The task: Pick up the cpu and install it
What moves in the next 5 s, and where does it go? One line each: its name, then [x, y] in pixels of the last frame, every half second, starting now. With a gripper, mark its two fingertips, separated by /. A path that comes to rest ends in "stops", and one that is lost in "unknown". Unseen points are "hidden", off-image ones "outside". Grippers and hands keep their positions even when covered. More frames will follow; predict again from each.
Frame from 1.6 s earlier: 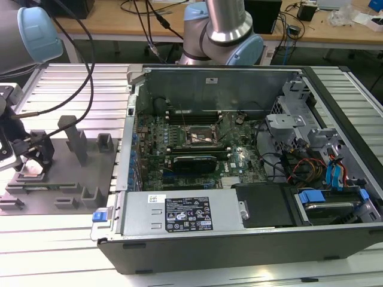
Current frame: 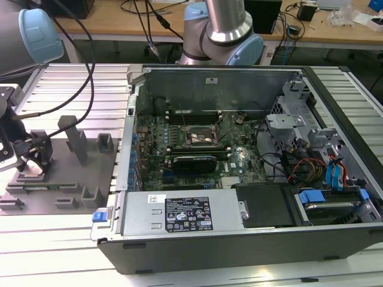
square silver CPU: [32, 168] [31, 167] [30, 166] [29, 165] [29, 164] [27, 162] [24, 159] [22, 156] [20, 153] [18, 150] [16, 148]
gripper: [49, 170]/[29, 171] [47, 168]/[27, 169] [46, 167]/[26, 167] [46, 167]/[26, 167] [46, 167]/[26, 167] [44, 165]/[24, 165] [42, 161]/[21, 161] [40, 158]/[18, 158] [38, 155]/[16, 155] [36, 152]/[15, 153] [35, 150]/[13, 150]

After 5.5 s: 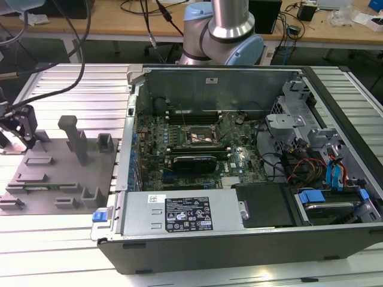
square silver CPU: [14, 145] [11, 141] [8, 136] [5, 132] [2, 128] hidden hidden hidden hidden hidden hidden
gripper: [34, 148]/[11, 148] [31, 144]/[9, 145] [29, 141]/[6, 141] [26, 136]/[3, 137] [24, 131]/outside [20, 125]/outside [16, 117]/outside [12, 109]/outside [7, 99]/outside [2, 87]/outside outside

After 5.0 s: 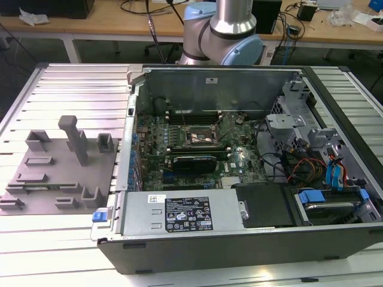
square silver CPU: hidden hidden hidden hidden hidden [2, 51] [11, 51] [20, 51] [30, 51] [42, 51] [56, 51]
gripper: outside outside outside outside [8, 57]/outside [22, 57]/outside [36, 57]/[8, 57] [44, 57]/[15, 57] [52, 57]/[24, 57] [63, 57]/[35, 57] [77, 57]/[49, 58]

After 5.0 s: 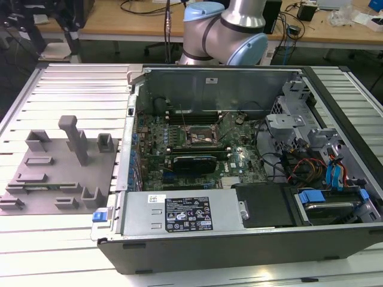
square silver CPU: [56, 51] [71, 52] [91, 56] [116, 62] [134, 67] [151, 73] [169, 78] [186, 84] [194, 88] [195, 92] [196, 96]
gripper: [77, 57]/[49, 58] [92, 58]/[63, 58] [110, 59]/[82, 59] [130, 66]/[104, 66] [149, 73]/[123, 74] [167, 78]/[142, 79] [184, 82]/[159, 83] [200, 88]/[176, 88] [208, 92]/[185, 92] [208, 94]/[185, 94] [208, 99]/[185, 99]

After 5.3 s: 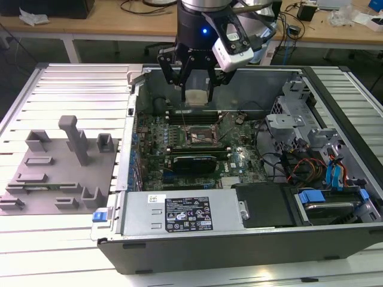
square silver CPU: [196, 98] [196, 101] [196, 103] [196, 105] [197, 106] [201, 107] [203, 107] stops
gripper: [207, 101]/[185, 101] [207, 103]/[185, 103] [206, 106]/[185, 106] [206, 108]/[185, 108] [208, 108]/[187, 108] [211, 109]/[190, 110] [213, 110]/[193, 110] stops

